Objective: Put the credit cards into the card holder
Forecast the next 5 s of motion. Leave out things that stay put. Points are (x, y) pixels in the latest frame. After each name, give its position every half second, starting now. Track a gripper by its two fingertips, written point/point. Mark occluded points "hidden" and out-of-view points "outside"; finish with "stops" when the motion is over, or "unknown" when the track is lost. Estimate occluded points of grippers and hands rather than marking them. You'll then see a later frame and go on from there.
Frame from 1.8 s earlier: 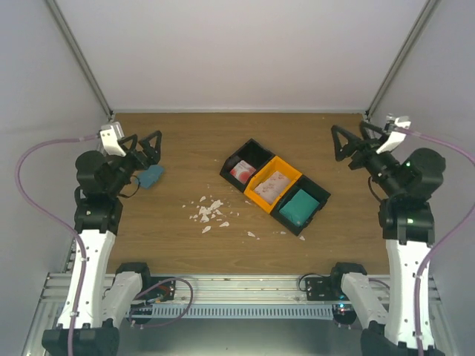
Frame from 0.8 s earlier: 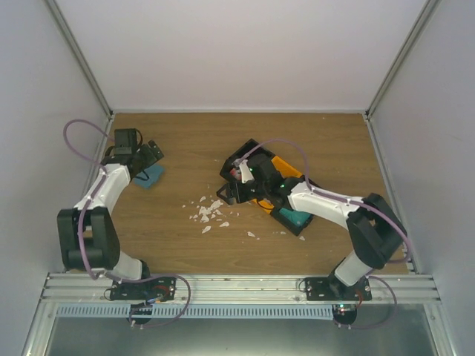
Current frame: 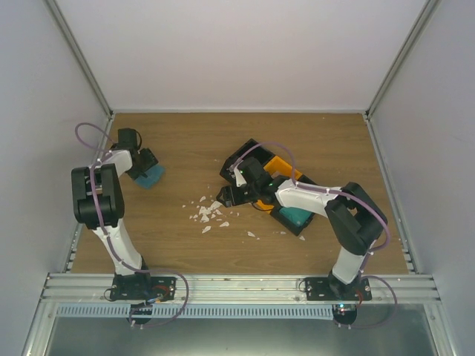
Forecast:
blue card holder: (149, 175) (165, 184) (171, 187) (186, 193) (190, 195) (193, 189) (204, 174) (211, 156) (206, 153) (198, 164) (195, 163)
robot's left gripper: (139, 171)/(153, 161) (153, 182)/(166, 173) (159, 186)/(170, 179) (177, 193)/(187, 187) (180, 195)/(190, 190) (179, 196)/(189, 190) (177, 175)/(194, 167) (194, 162)/(205, 163) (192, 158)/(199, 154) (190, 162)/(195, 147) (193, 159)/(194, 157)
robot's right gripper: (217, 199)/(233, 195) (217, 199)/(231, 196) (205, 201)/(217, 200) (196, 197)/(207, 198) (191, 196)/(200, 198) (191, 197)/(193, 198) (206, 176)/(208, 176) (225, 169)/(226, 166) (213, 157)/(214, 154) (201, 166)/(202, 163) (204, 167)/(205, 163)

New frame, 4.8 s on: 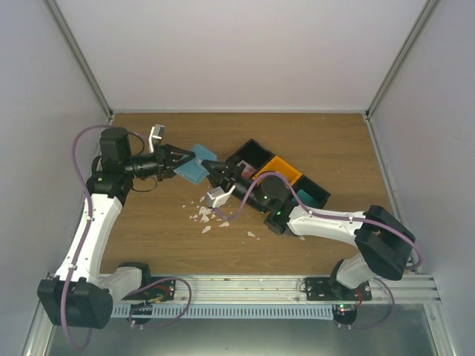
robot's right gripper: (202, 165)/(203, 162) (212, 175)/(224, 151) (204, 164)/(221, 152) (205, 168)/(221, 163) (207, 165)/(221, 161) (214, 166)/(230, 162) (200, 167)/(217, 160) (221, 164)/(228, 162) (215, 168)/(228, 166) (209, 175)/(225, 172) (210, 176)/(221, 174)

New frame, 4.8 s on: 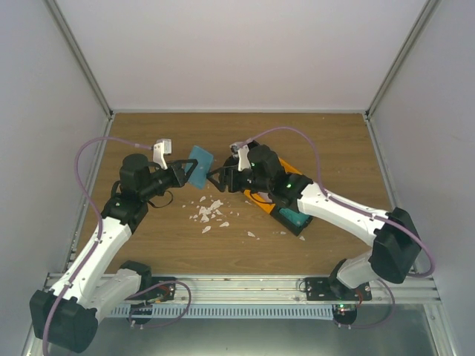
blue card holder: (199, 167) (199, 171) (201, 179) (203, 190) (205, 201) (211, 207) (221, 210) (215, 207) (207, 209) stops
robot's left gripper: (194, 162)/(196, 161) (194, 163)/(196, 162) (194, 190)/(204, 187) (193, 210)/(205, 204) (192, 209)/(205, 203) (189, 205)/(200, 200) (194, 196)/(203, 193) (203, 195)/(209, 193) (203, 197)/(210, 195) (199, 205)/(206, 201) (201, 210)/(209, 206)
robot's right gripper: (208, 176)/(223, 173) (212, 179)/(213, 178) (219, 197)/(220, 197) (230, 215)/(231, 215) (218, 205)/(219, 205) (234, 214)/(234, 214) (235, 207)/(236, 207) (227, 201)/(227, 200) (224, 201)/(225, 201) (228, 200)/(228, 199) (237, 203)/(237, 203)

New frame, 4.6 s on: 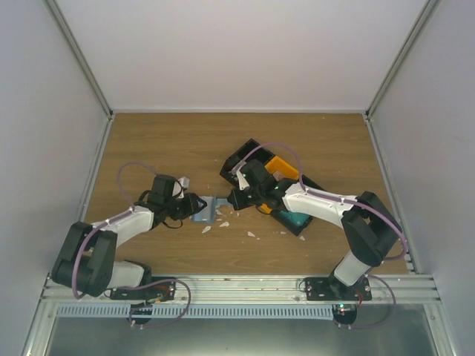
blue card holder: (205, 209) (209, 209) (213, 208) (216, 208) stops
robot's left gripper: (199, 208)/(206, 204) (203, 210)/(210, 206) (210, 211)/(217, 207) (217, 210)/(223, 208) (220, 205)/(227, 203) (224, 206)/(230, 203) (226, 206)/(232, 204) (225, 206)/(231, 203) (212, 204)/(220, 202) (203, 212)/(210, 210) (202, 212)/(208, 211)
robot's right gripper: (229, 199)/(229, 199) (240, 204)/(240, 204) (240, 206)/(242, 205) (234, 197)/(244, 194) (233, 198)/(244, 195) (231, 200)/(242, 196) (227, 210)/(230, 208) (227, 214)/(229, 213) (223, 210)/(231, 208) (216, 211)/(230, 206) (215, 211)/(229, 205)

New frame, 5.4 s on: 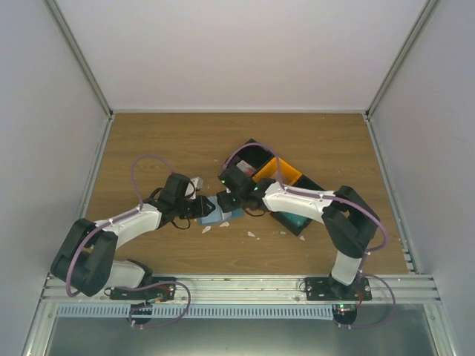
white card with pink pattern: (272, 186) (272, 186) (272, 186) (272, 187) (271, 188) (270, 189) (270, 189) (270, 190) (264, 187) (259, 181) (246, 182)
robot's left gripper: (209, 209)/(215, 207) (219, 203)/(225, 202) (224, 204)/(229, 203) (229, 206)/(234, 205) (230, 205)/(235, 204) (234, 201)/(239, 200) (234, 199)/(240, 198) (235, 199)/(240, 198) (230, 206)/(236, 206) (225, 212)/(232, 213) (228, 193)/(237, 193)
robot's right gripper: (219, 202)/(231, 197) (240, 184)/(252, 180) (263, 187)/(271, 183) (261, 190)/(269, 185) (262, 191)/(266, 189) (258, 192)/(263, 189) (255, 196)/(259, 193) (252, 200)/(257, 198) (257, 188)/(257, 188) (260, 176)/(260, 176) (248, 179)/(248, 179)

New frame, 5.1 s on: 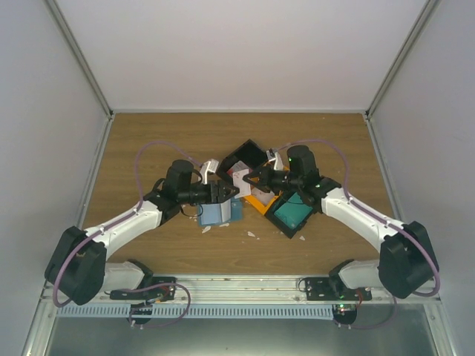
white card with pink pattern: (242, 183) (243, 188) (244, 192) (241, 192) (228, 197) (223, 206) (222, 208) (223, 208) (222, 208) (216, 208) (213, 208)
robot's left gripper: (230, 192)/(239, 191) (239, 190)/(239, 190) (241, 190)/(241, 189) (237, 189)/(241, 187) (204, 205)/(212, 201) (200, 213)/(206, 210) stops
robot's right gripper: (244, 178)/(244, 179) (241, 185)/(243, 188) (245, 189)/(248, 189) (247, 194)/(247, 194) (228, 200)/(228, 200) (225, 208)/(225, 208) (223, 210)/(224, 210) (225, 208)/(226, 208) (222, 211)/(222, 211) (217, 211)/(218, 211) (214, 212)/(215, 212)

